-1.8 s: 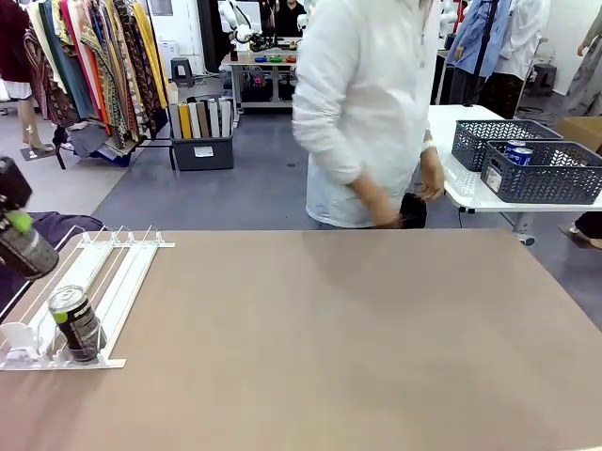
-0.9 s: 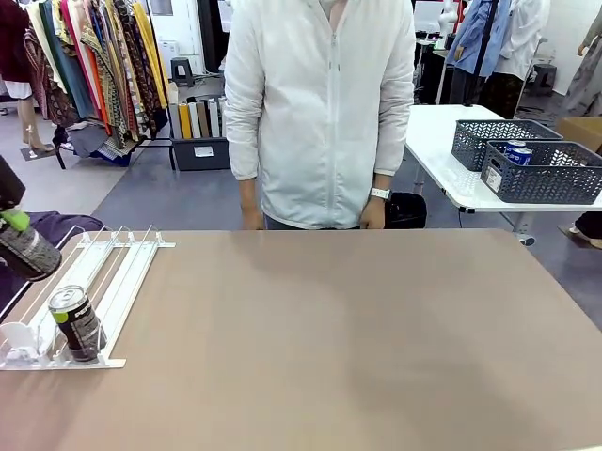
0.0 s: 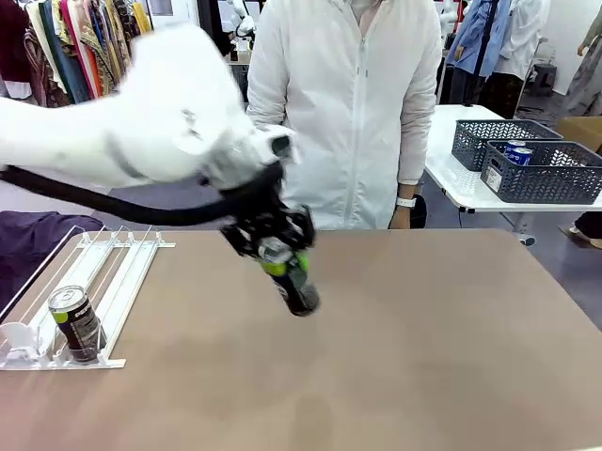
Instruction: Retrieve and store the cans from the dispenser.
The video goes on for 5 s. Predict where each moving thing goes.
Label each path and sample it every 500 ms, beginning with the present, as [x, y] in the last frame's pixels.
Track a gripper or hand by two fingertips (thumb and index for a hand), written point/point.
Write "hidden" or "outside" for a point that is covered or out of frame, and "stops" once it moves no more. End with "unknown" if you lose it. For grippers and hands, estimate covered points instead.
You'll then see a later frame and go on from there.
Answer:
black and green soda can: [289, 276] [315, 328] [312, 320] stops
dark gray plastic basket: [505, 146] [505, 146] [505, 146] [505, 146] [501, 144] [519, 112] [528, 146] [487, 237] [472, 284] [479, 292] [479, 292]
hand on the left: [278, 233]/[273, 243] [256, 227]/[249, 238] [292, 221]/[287, 232] [414, 170]/[413, 182] [469, 147]/[470, 158] [492, 117]/[493, 126] [463, 123]/[473, 143] [405, 169]/[413, 204] [389, 201]/[394, 235] [349, 212]/[349, 229] [308, 221]/[304, 230]
hand on the right: [390, 232]/[395, 242] [378, 231]/[383, 241] [377, 218]/[379, 226] [417, 158]/[426, 162] [445, 129]/[456, 132] [464, 101]/[474, 100] [479, 118]/[485, 113] [467, 179]/[485, 176] [468, 219]/[490, 217] [423, 220]/[435, 223] [389, 219]/[395, 227]
robot's left gripper: [299, 263]/[268, 266] [333, 322]/[302, 315] [329, 314]/[300, 306] [334, 316]/[297, 305] [338, 276]/[289, 267] [251, 199]/[202, 211] [65, 186]/[48, 227] [33, 206]/[27, 253] [42, 199]/[33, 244] stops

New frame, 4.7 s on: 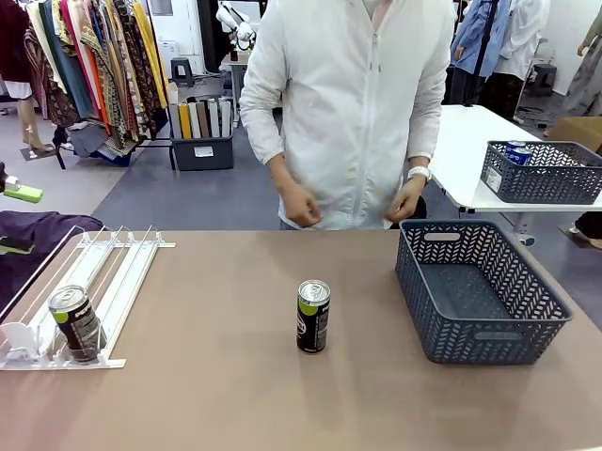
black and green soda can: [312, 317] [312, 317] [312, 317] [312, 317] [312, 317] [374, 293] [435, 270] [472, 256] stops
black and green soda can: [77, 324] [77, 324] [77, 324] [77, 324] [77, 324] [77, 324] [77, 324] [77, 324] [77, 322] [71, 308] [54, 284]
hand on the left: [319, 214]/[315, 223] [301, 225]/[296, 234] [283, 236]/[277, 246] [303, 210]/[300, 220] [330, 285]/[328, 309] [396, 266]/[392, 288] [461, 247]/[456, 267] [442, 215]/[437, 233] [297, 217]/[292, 225] [281, 227]/[276, 235] [279, 233]/[273, 241]
hand on the right: [388, 215]/[394, 222] [389, 222]/[395, 231] [390, 229]/[396, 240] [380, 233]/[385, 242] [365, 234]/[370, 243] [369, 231]/[374, 239] [373, 227]/[378, 235] [385, 226]/[390, 233] [394, 228]/[399, 237] stops
robot's left gripper: [40, 199]/[32, 245] [52, 215]/[28, 255] [59, 256]/[1, 263] [79, 255]/[27, 253] [87, 259]/[36, 258] [97, 291]/[47, 289] [102, 317]/[54, 316] [100, 317]/[55, 317] [95, 319]/[62, 319] [88, 297]/[53, 297] [56, 246]/[13, 247]

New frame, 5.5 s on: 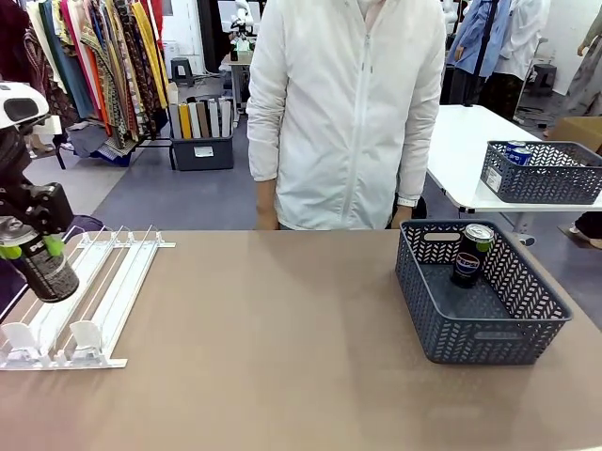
black and green soda can: [38, 260] [136, 274] [234, 288] [292, 296] [288, 297] [290, 298] [291, 299] [291, 299] [339, 284] [399, 266] [436, 254]
hand on the left: [277, 238]/[270, 247] [272, 237]/[266, 246] [268, 236]/[262, 245] [264, 234]/[258, 244] [262, 233]/[256, 242] [262, 232]/[256, 242] [276, 232]/[264, 242] [295, 231]/[274, 243] [351, 233]/[334, 247] [417, 236]/[406, 253] [425, 232]/[419, 248]
hand on the right: [392, 231]/[397, 241] [385, 231]/[389, 241] [377, 231]/[382, 241] [371, 231]/[375, 241] [368, 231]/[373, 241] [368, 231]/[373, 241] [370, 231]/[374, 241] [372, 231]/[377, 241] [376, 229]/[381, 239] [380, 227]/[385, 236] [388, 227]/[393, 237]
robot's left gripper: [57, 252]/[14, 253] [101, 250]/[63, 250] [266, 277]/[237, 272] [309, 296]/[282, 288] [304, 296]/[277, 288] [311, 291]/[271, 280] [302, 256]/[258, 247] [181, 194]/[154, 216] [64, 198]/[68, 240] [61, 205]/[66, 245] [60, 204]/[65, 244]

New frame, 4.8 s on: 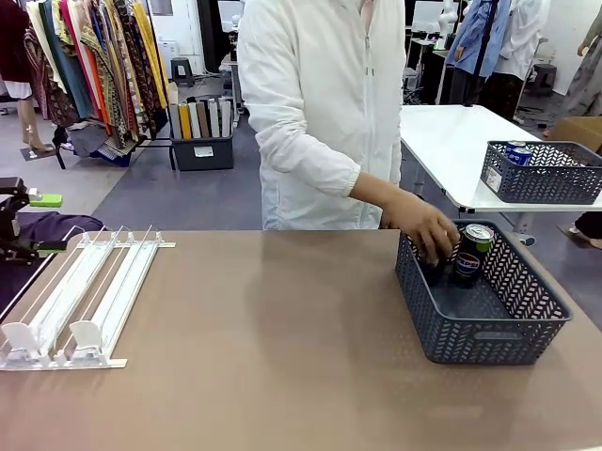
black and green soda can: [472, 256] [472, 256] [472, 256] [472, 256] [472, 256] [471, 256] [454, 239] [469, 166] [482, 104] [458, 132] [471, 139]
black and green soda can: [435, 255] [436, 254] [436, 254] [436, 254] [436, 254] [436, 254] [424, 238] [448, 166] [471, 104] [455, 128] [466, 134]
dark gray plastic basket: [479, 292] [479, 292] [479, 292] [479, 292] [479, 292] [479, 292] [467, 273] [496, 183] [518, 106] [481, 135] [494, 140]
hand on the left: [457, 238]/[450, 256] [377, 224]/[372, 237] [280, 232]/[272, 241] [288, 237]/[281, 246] [354, 210]/[349, 219] [401, 227]/[395, 262] [396, 222]/[398, 261] [452, 158]/[454, 183] [506, 103]/[505, 114] [468, 139]/[464, 149] [412, 183]/[407, 194]
hand on the right: [383, 225]/[388, 235] [396, 230]/[401, 239] [404, 235]/[408, 244] [396, 232]/[402, 242] [426, 217]/[435, 224] [469, 223]/[480, 224] [454, 210]/[465, 208] [454, 144]/[465, 142] [461, 83]/[471, 80] outside outside

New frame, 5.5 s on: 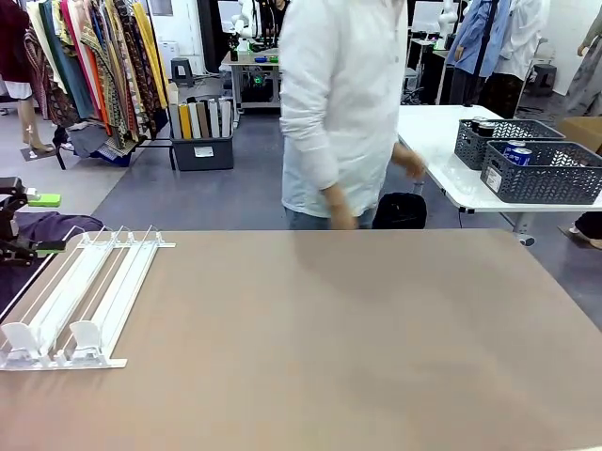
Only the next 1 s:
hand on the left: [357, 228]/[350, 240] [321, 231]/[315, 242] [286, 234]/[280, 244]
hand on the right: [409, 174]/[419, 179] [397, 198]/[405, 205] [385, 222]/[391, 230]

